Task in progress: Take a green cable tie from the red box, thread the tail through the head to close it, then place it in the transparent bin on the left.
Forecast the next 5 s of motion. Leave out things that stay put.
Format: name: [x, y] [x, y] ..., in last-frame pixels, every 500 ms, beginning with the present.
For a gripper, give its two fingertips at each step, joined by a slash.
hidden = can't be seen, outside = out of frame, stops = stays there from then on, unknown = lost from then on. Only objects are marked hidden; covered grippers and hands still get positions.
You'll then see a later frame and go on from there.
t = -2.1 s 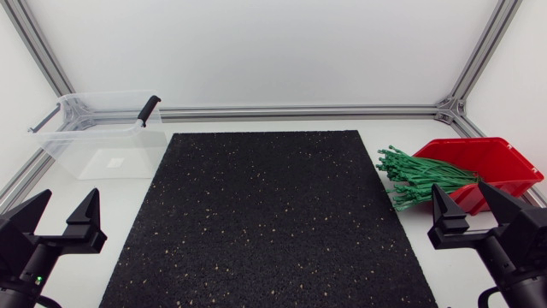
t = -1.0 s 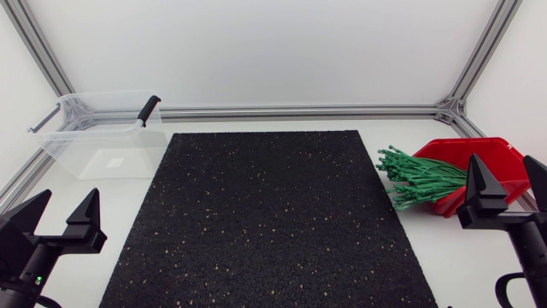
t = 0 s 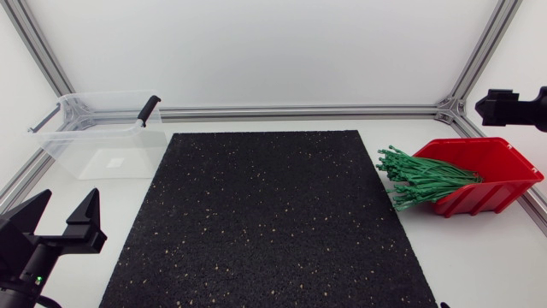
robot's right gripper: [472, 105]/[524, 106] [454, 131]/[491, 111] [453, 189]/[466, 151] [448, 232]/[446, 194] [441, 225]/[440, 193] [436, 220]/[435, 198] [435, 221]/[434, 202] [435, 212]/[434, 196] [434, 209]/[434, 197] [435, 207]/[434, 202] [436, 205]/[436, 201]

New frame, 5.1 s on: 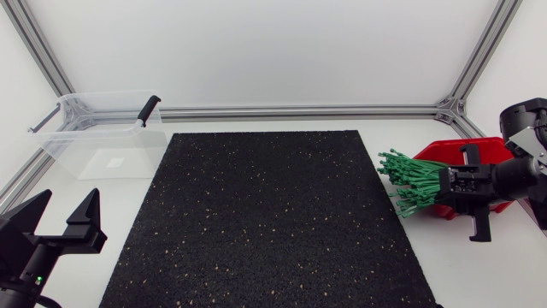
green cable tie: [444, 192] [446, 193] [450, 194] [450, 194] [450, 194] [450, 195] [450, 196] [454, 191] [456, 173] [455, 135] [415, 145]
robot's right gripper: [435, 205]/[434, 201] [431, 173]/[432, 169] [439, 184]/[440, 177] [450, 218]/[447, 196] [442, 223]/[434, 197] [435, 230]/[429, 208] [437, 222]/[435, 214] [435, 221]/[434, 220] [452, 160]/[452, 160] [455, 87]/[455, 86] [380, 105]/[380, 104]

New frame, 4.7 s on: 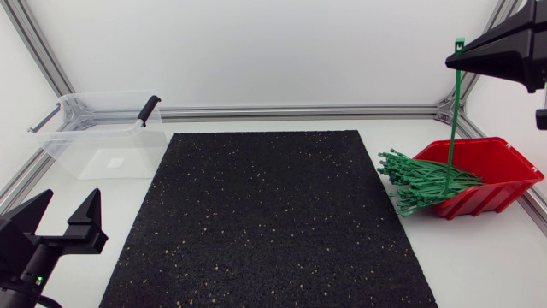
green cable tie: [454, 120] [388, 163] [335, 198] [332, 202] [319, 207] [311, 206] [306, 191] [298, 186] [289, 189] [280, 192] [278, 192]
robot's left gripper: [54, 192]/[104, 191] [55, 191]/[105, 191] [56, 191]/[107, 191] [58, 191]/[108, 192] [60, 191]/[110, 192] [75, 184]/[122, 186] [117, 150]/[151, 154] [185, 168]/[207, 194] [221, 164]/[232, 205] [242, 128]/[255, 161] [257, 120]/[270, 148]
robot's right gripper: [441, 65]/[441, 64] [333, 139]/[333, 138] [304, 141]/[304, 141] [304, 145]/[304, 144] [289, 153]/[289, 152] [278, 146]/[279, 145] [278, 129]/[279, 129] [277, 117]/[277, 116] [266, 102]/[266, 102] [258, 100]/[258, 100] [263, 94]/[263, 94]

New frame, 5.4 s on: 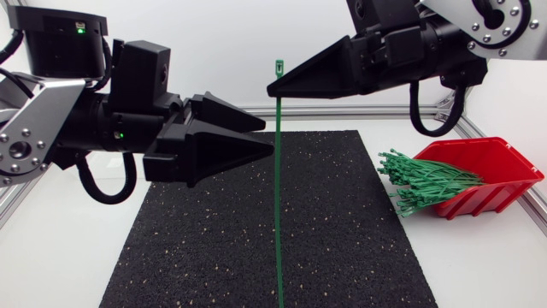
green cable tie: [278, 192] [274, 192] [271, 191] [270, 188] [267, 187] [264, 187] [262, 190] [261, 193] [262, 199] [260, 203] [260, 204]
robot's left gripper: [266, 128]/[274, 155] [272, 118]/[277, 137] [275, 125]/[278, 134] [277, 129]/[277, 130] [269, 126]/[269, 126] [266, 123]/[266, 123] [266, 123]/[266, 123] [266, 125]/[267, 125] [266, 117]/[268, 122] [262, 109]/[265, 113] [262, 109]/[264, 112]
robot's right gripper: [263, 92]/[263, 92] [256, 103]/[256, 103] [255, 103]/[255, 103] [255, 106]/[255, 106] [262, 101]/[263, 99] [270, 129]/[271, 124] [252, 147]/[253, 142] [252, 145]/[252, 144] [253, 150]/[253, 150] [251, 157]/[251, 157] [251, 157]/[251, 157]

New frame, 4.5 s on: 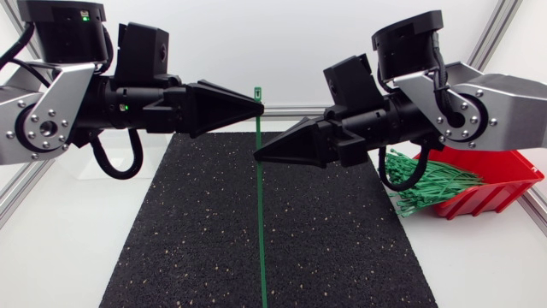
green cable tie: [260, 203] [260, 204] [256, 200] [240, 187] [228, 200] [217, 211] [215, 209] [214, 207] [216, 204] stops
robot's left gripper: [262, 109]/[265, 113] [262, 109]/[264, 112] [263, 111]/[263, 111] [246, 107]/[246, 107] [229, 113]/[229, 113] [221, 125]/[221, 125] [218, 124]/[218, 124] [225, 118]/[225, 118] stops
robot's right gripper: [251, 157]/[251, 157] [251, 157]/[251, 157] [248, 159]/[248, 159] [251, 169]/[255, 158] [276, 188]/[292, 159] [295, 202]/[310, 159] [301, 175]/[323, 128] [286, 159]/[289, 111] [260, 197]/[237, 175] [247, 243]/[216, 241] [232, 260]/[208, 261]

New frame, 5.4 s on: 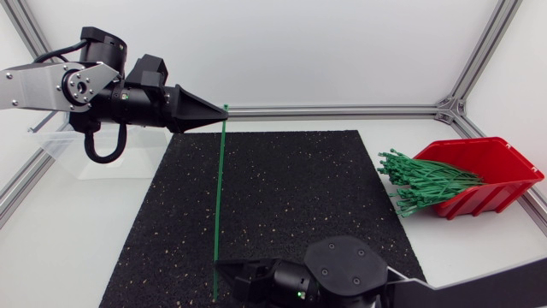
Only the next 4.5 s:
green cable tie: [219, 204] [220, 206] [220, 206] [221, 205] [234, 197] [240, 197] [235, 207] [229, 219] [225, 226] [222, 231]
robot's left gripper: [229, 119]/[229, 119] [231, 122]/[231, 122] [231, 122]/[231, 122] [231, 123]/[231, 123] [231, 123]/[231, 123] [228, 132]/[228, 132] [225, 140]/[225, 140] [226, 145]/[226, 145] [225, 148]/[225, 148] [225, 159]/[225, 159]
robot's right gripper: [226, 263]/[213, 264] [217, 269]/[209, 270] [216, 270]/[210, 271] [216, 268]/[213, 268] [218, 254]/[218, 254] [217, 242]/[217, 242] [218, 267]/[218, 267] [208, 287]/[208, 287] [202, 288]/[202, 288] [192, 268]/[192, 268]

